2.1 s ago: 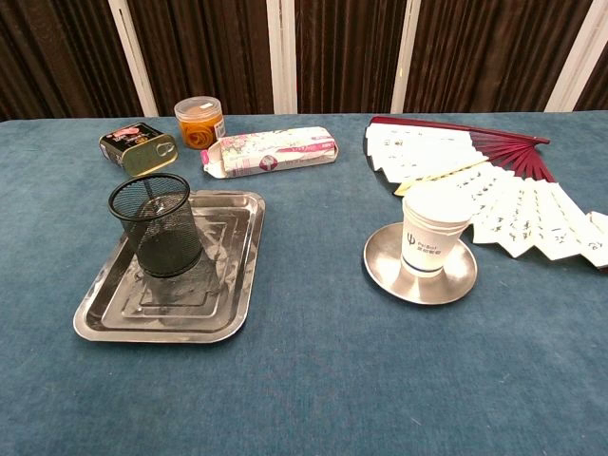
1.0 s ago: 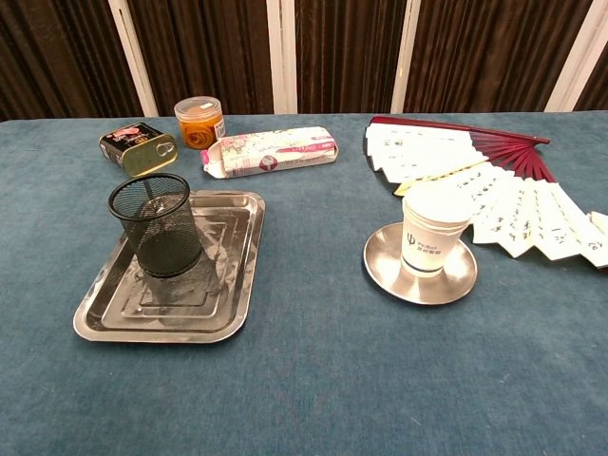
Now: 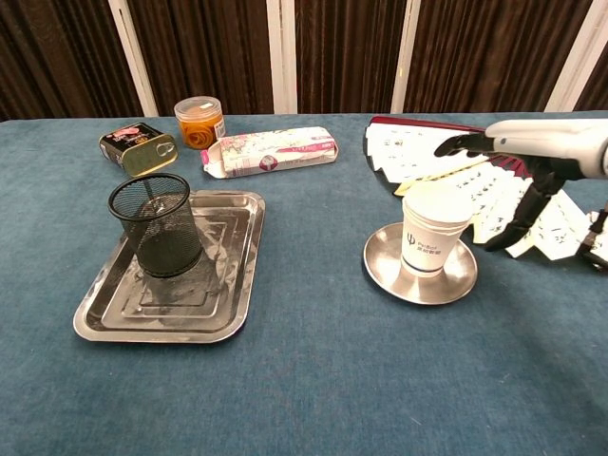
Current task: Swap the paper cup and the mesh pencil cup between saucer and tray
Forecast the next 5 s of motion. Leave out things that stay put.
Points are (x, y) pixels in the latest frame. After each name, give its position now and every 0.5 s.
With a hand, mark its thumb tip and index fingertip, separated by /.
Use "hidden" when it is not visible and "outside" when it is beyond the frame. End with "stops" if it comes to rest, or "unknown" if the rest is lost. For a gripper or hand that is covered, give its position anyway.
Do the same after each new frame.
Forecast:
white paper cup: (434, 227) (434, 227) (428, 217) (401, 195) (368, 181) (339, 175) (335, 190) stops
left robot hand: outside outside outside outside outside outside outside outside outside (23, 202)/(74, 101) (120, 234)/(171, 141)
right robot hand: (485, 247)/(436, 154) (456, 246)/(416, 169) (438, 230)/(411, 173) (404, 205)/(390, 154) (369, 189)/(362, 141) (339, 179)/(337, 135) (337, 208)/(328, 136) (415, 187)/(393, 97) outside outside outside

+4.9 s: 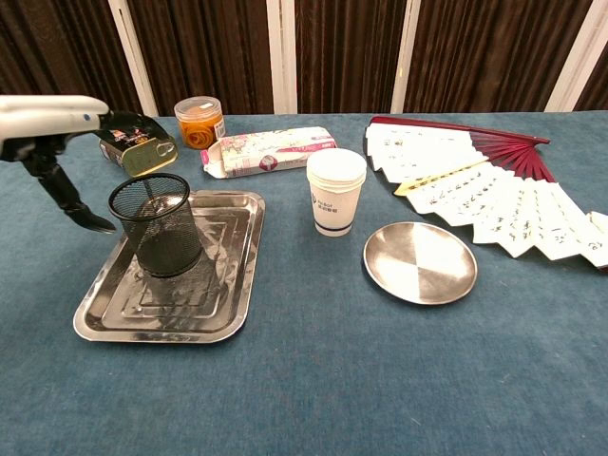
white paper cup: (335, 190) (335, 190) (335, 190) (335, 190) (335, 190) (335, 190) (335, 190) (335, 190) (335, 190) (334, 188) (328, 180)
black mesh pencil cup: (158, 224) (158, 224) (159, 227) (223, 214) (310, 246) (317, 264) (318, 275) stops
left robot hand: (115, 230)/(166, 136) (141, 248)/(192, 161) (152, 242)/(194, 188) (212, 229)/(254, 172) (301, 271)/(349, 203) (314, 286)/(356, 220) (295, 298)/(354, 214) (335, 220)/(383, 126) (336, 175)/(368, 97) (349, 207)/(374, 141) (349, 196)/(366, 155)

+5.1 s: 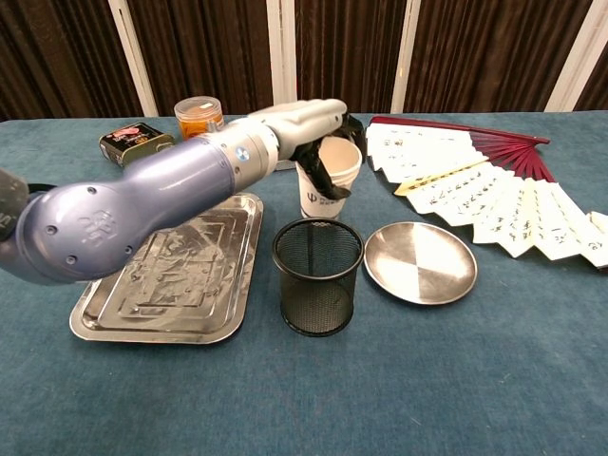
white paper cup: (327, 179) (246, 140) (179, 204) (171, 226) stops
black mesh pencil cup: (318, 275) (318, 275) (318, 275) (318, 275) (318, 275) (318, 275) (318, 275) (319, 279) (338, 268) (381, 239) (426, 232)
left robot hand: (350, 194)/(364, 158) (264, 154)/(284, 116) (193, 215)/(216, 180) (181, 262)/(228, 198) (46, 151)/(84, 36) outside outside outside outside outside outside
right robot hand: outside outside outside outside outside (463, 263)/(399, 153) (372, 290)/(310, 185) (348, 296)/(294, 207) (362, 287)/(317, 220) (404, 255)/(363, 193) (448, 243)/(409, 187)

